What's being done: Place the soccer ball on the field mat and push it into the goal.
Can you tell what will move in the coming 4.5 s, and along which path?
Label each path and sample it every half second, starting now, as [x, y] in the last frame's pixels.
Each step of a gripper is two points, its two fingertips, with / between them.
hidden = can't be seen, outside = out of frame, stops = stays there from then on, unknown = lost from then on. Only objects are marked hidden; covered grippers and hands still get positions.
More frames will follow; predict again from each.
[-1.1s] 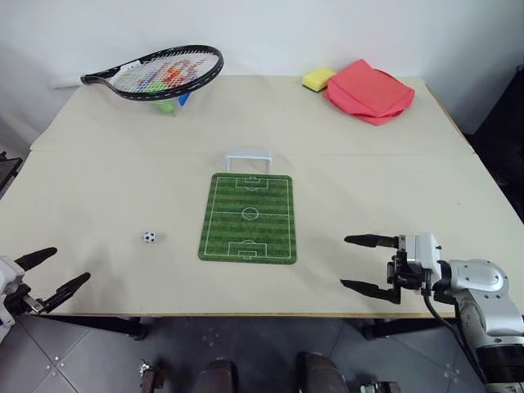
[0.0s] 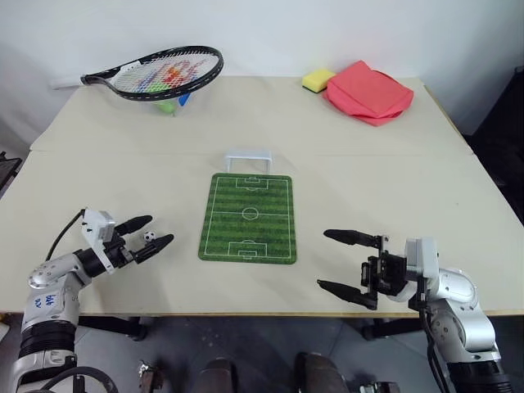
small soccer ball: [149, 237] [171, 231] [222, 232] [251, 245] [248, 244] [244, 244] [250, 242] [253, 236] [256, 208] [248, 179]
left gripper: [152, 218]/[174, 237] [181, 222]/[188, 232] [233, 224]/[237, 237] [258, 235]/[260, 251] [240, 228]/[242, 251] [222, 221]/[224, 251] [244, 254]/[245, 261] [257, 239]/[258, 244] [251, 215]/[252, 220] [193, 201]/[196, 206]
right gripper: [323, 233]/[317, 282] [332, 238]/[325, 285] [351, 244]/[345, 289] [363, 244]/[356, 288] [361, 239]/[351, 282] [358, 233]/[346, 275] [355, 239]/[345, 282] [356, 240]/[343, 282] [360, 232]/[342, 269] [370, 202]/[340, 228]

